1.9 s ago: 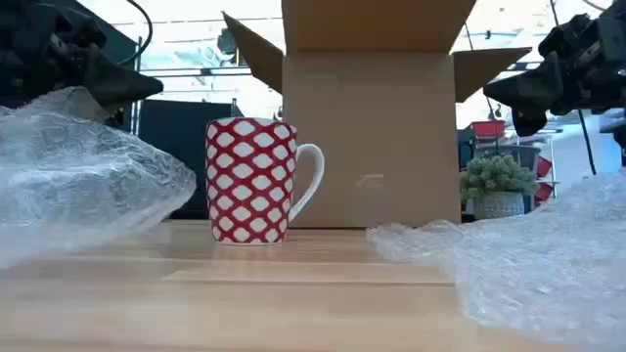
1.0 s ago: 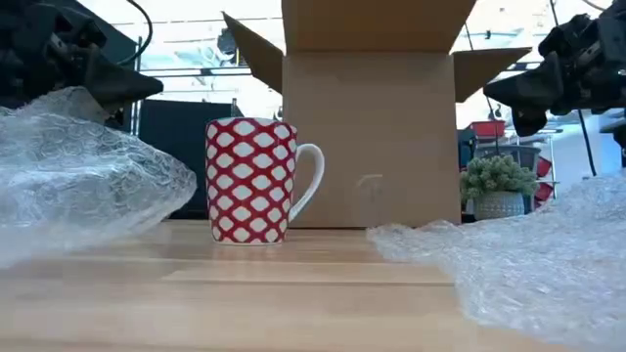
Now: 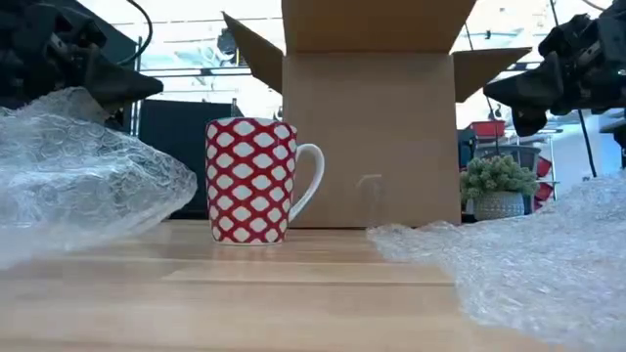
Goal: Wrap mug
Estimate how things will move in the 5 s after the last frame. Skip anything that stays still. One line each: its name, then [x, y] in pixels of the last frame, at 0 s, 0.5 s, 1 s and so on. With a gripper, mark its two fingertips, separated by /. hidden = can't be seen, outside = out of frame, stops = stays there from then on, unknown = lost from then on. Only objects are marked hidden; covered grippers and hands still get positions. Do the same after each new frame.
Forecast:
clear bubble wrap sheet: [76, 178] [78, 182] [81, 186] [84, 189] [90, 197] [91, 202] stops
left gripper: [162, 86]/[158, 89] [159, 45]/[156, 49] outside [111, 60]/[101, 58] [130, 136]/[117, 147] [188, 194]/[169, 199] [207, 206]/[191, 211] [209, 207]/[195, 212] stops
right gripper: [483, 89]/[488, 93] [483, 89]/[488, 93] [483, 89]/[488, 93] [483, 89]/[488, 93] [483, 89]/[488, 93] [483, 89]/[488, 93] [482, 79]/[487, 83] [474, 29]/[479, 33] [365, 19]/[371, 25] [226, 22]/[234, 29] [114, 39]/[124, 47]

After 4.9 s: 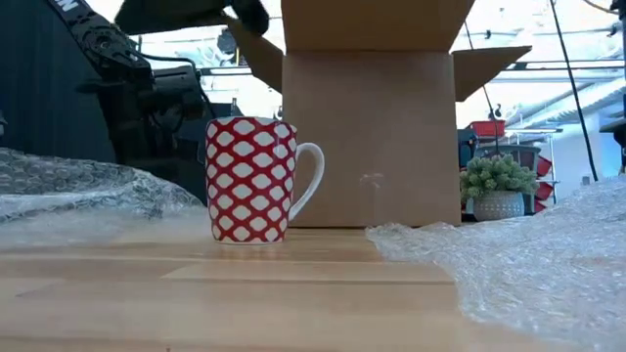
red and white patterned mug: [256, 181] [258, 180] [260, 180] [262, 180] [261, 178] [256, 177] [251, 177] [245, 177] [244, 177] [244, 177] [156, 131]
clear bubble wrap sheet: [88, 203] [88, 203] [88, 203] [92, 207] [91, 203] [92, 209] [95, 218] [97, 226] stops
left gripper: [209, 208]/[200, 212] [209, 208]/[200, 212] [208, 208]/[201, 212] [176, 209]/[168, 211] [162, 208]/[153, 210] [161, 202]/[151, 203] [163, 194]/[150, 194] [164, 185]/[149, 186] [156, 133]/[137, 134] [146, 68]/[123, 72] outside
right gripper: [115, 23]/[125, 32] [107, 102]/[117, 106] [100, 174]/[110, 173] [96, 173]/[107, 173] [80, 185]/[102, 186] [120, 154]/[142, 160] [175, 111]/[193, 122] [230, 69]/[244, 85] [238, 98]/[252, 104] [235, 146]/[248, 137] [139, 89]/[152, 87]

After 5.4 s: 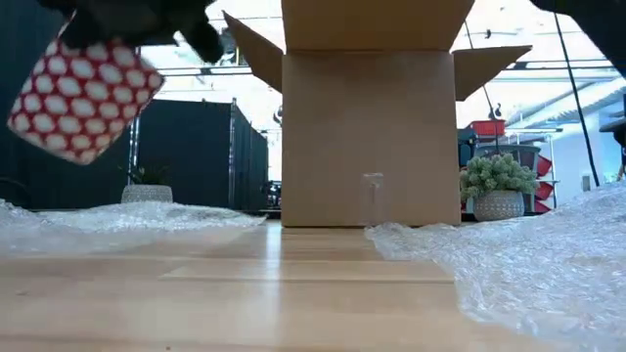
red and white patterned mug: [86, 94] [83, 155] [62, 169] [40, 172] stops
clear bubble wrap sheet: [98, 228] [98, 228] [95, 229] [89, 231] [85, 233] [82, 235] [79, 238] [78, 239] [78, 239] [81, 208] [84, 176]
right gripper: [63, 43]/[74, 47] [58, 118]/[70, 119] [40, 113]/[66, 121] outside outside [205, 102]/[244, 116] [185, 127]/[229, 140] [179, 112]/[230, 130] [177, 85]/[236, 110] outside outside

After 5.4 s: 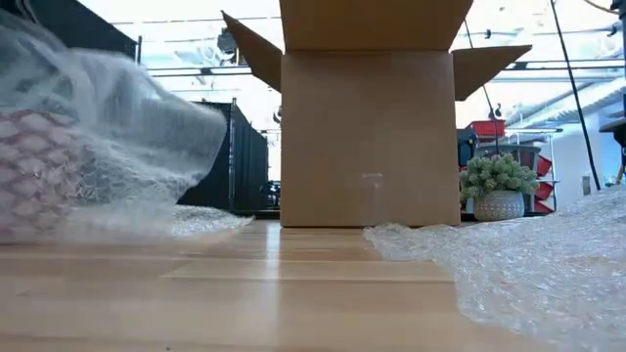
red and white patterned mug: [35, 174] [34, 174] [32, 174] [32, 174] [28, 173] [24, 171] [21, 167] [20, 159] [34, 141] [52, 130] [84, 142]
clear bubble wrap sheet: [86, 152] [100, 159] [100, 162] [96, 166] [93, 171] [90, 175] [92, 173] [103, 162] [141, 151] [176, 143] [201, 147]
left gripper: outside [14, 78]/[4, 82] [14, 65]/[4, 70] [52, 46]/[2, 51] [35, 98]/[14, 88] [18, 151]/[27, 125] [6, 173]/[34, 141] [2, 152]/[34, 127] outside outside [29, 130]/[64, 98]
right gripper: outside [81, 27]/[116, 53] [78, 89]/[111, 99] [80, 92]/[117, 101] [85, 98]/[120, 106] [91, 104]/[123, 111] [119, 105]/[146, 112] [181, 99]/[202, 108] [246, 79]/[267, 90] [309, 55]/[331, 66] [362, 10]/[388, 14]

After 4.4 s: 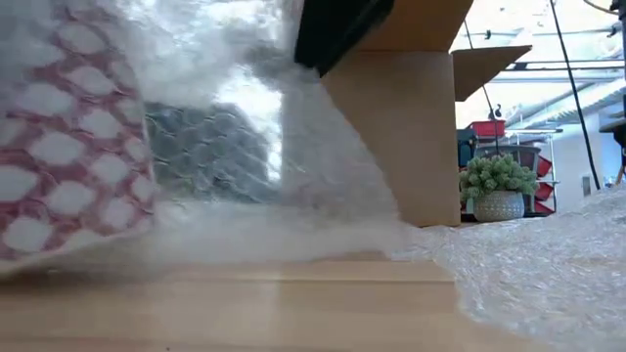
red and white patterned mug: [45, 127] [78, 139] [92, 140] [97, 140] [100, 141] [102, 142] stops
clear bubble wrap sheet: [171, 142] [196, 146] [205, 155] [208, 160] [209, 161] [209, 161] [203, 161] stops
left gripper: outside [29, 130]/[64, 98] [33, 122]/[70, 93] [43, 113]/[78, 87] [56, 105]/[86, 81] [66, 99]/[93, 76] outside outside outside outside outside
right gripper: [298, 64]/[320, 76] [351, 19]/[377, 24] outside outside outside [207, 10]/[234, 30] [174, 20]/[207, 42] [161, 24]/[196, 47] stops

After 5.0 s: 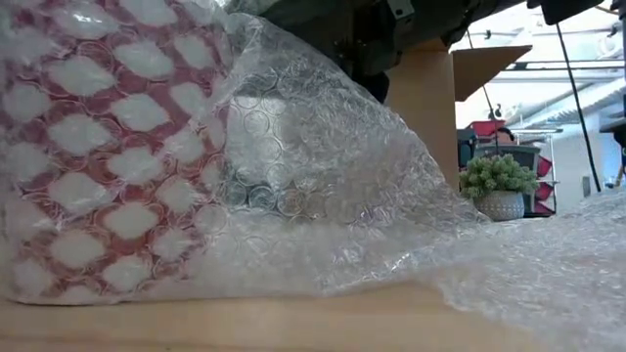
red and white patterned mug: [106, 143] [104, 139] [109, 141] [111, 143] [110, 144] [117, 143] [125, 143] [134, 143] [139, 142] [147, 140] [158, 140]
clear bubble wrap sheet: [201, 161] [199, 160] [192, 163] [185, 164] [181, 164] [182, 163] [187, 162] [191, 160] [194, 159] [197, 158] [202, 158]
right gripper: [161, 24]/[196, 47] [159, 24]/[194, 47] outside outside [181, 17]/[216, 62] [185, 22]/[218, 61] [199, 23]/[226, 55] [212, 24]/[235, 48] [224, 28]/[244, 49] [238, 37]/[257, 58] [249, 41]/[269, 61]

